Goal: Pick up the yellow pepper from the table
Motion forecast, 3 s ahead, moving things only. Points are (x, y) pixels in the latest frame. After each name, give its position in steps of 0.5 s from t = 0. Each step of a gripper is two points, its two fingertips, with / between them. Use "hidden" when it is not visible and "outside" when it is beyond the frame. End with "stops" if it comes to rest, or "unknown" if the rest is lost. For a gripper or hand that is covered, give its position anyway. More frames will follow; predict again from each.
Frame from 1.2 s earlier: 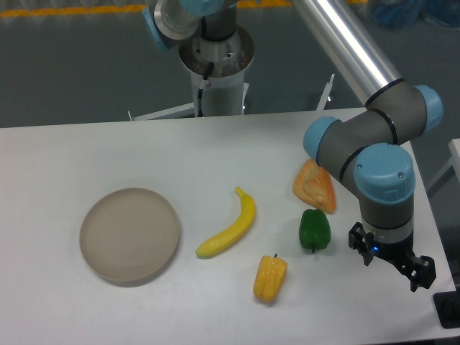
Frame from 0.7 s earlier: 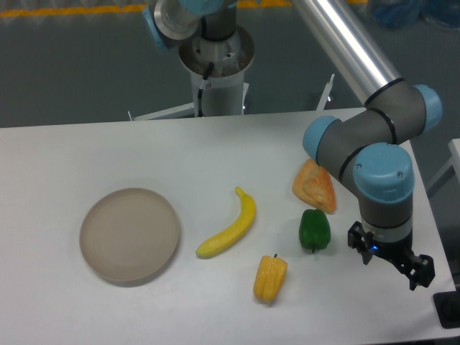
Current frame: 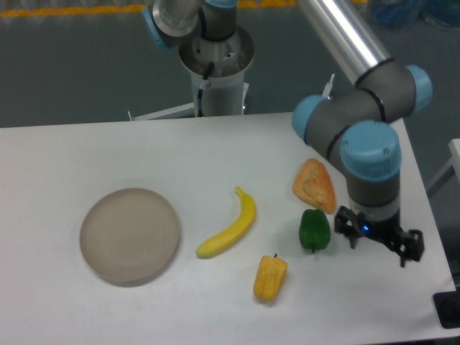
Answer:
yellow pepper: (270, 278) (270, 278) (270, 278) (270, 278) (271, 279) (283, 274) (313, 254)
gripper: (409, 264)/(363, 246) (345, 258)/(300, 248) (306, 261)/(266, 249) (293, 270)/(255, 256) (284, 273)/(261, 265) (287, 275)/(270, 269) (324, 249)/(305, 241)

